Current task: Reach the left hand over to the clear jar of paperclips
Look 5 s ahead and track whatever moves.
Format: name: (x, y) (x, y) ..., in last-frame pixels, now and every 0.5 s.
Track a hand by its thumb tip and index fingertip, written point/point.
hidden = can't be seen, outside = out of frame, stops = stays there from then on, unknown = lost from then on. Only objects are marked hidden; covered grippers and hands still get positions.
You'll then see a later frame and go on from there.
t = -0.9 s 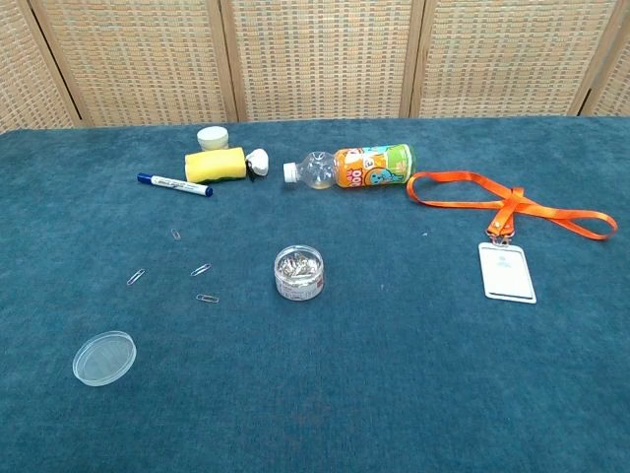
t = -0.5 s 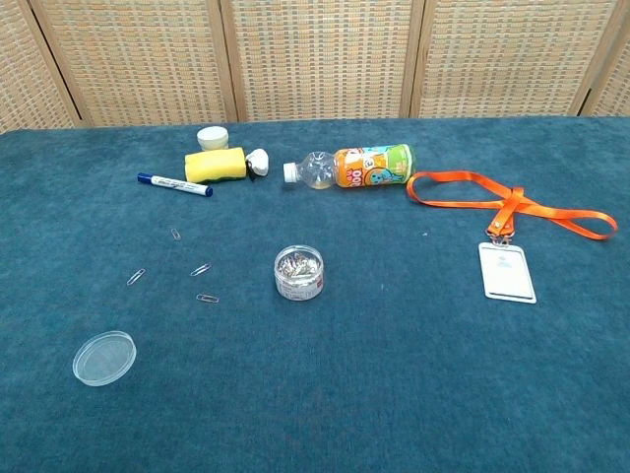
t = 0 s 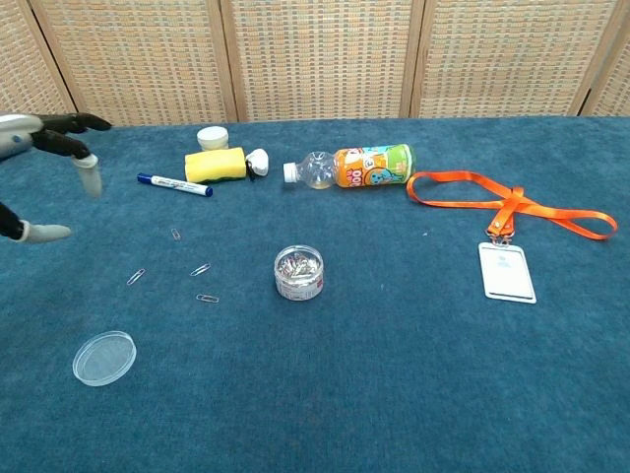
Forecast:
silver paperclip: (207, 299) (207, 299) (207, 299) (207, 299) (208, 298) (207, 298) (203, 277) (210, 246) (272, 242) (305, 253) (303, 264)
left robot hand: (69, 232)/(96, 195) (167, 277)/(183, 260) (193, 292)/(207, 278) (196, 306)/(210, 293) (203, 306)/(213, 296) (204, 304)/(211, 296) (204, 280)/(207, 275) (213, 252)/(214, 247) (276, 248)/(277, 243) (308, 256)/(310, 251) (301, 261)/(320, 228)

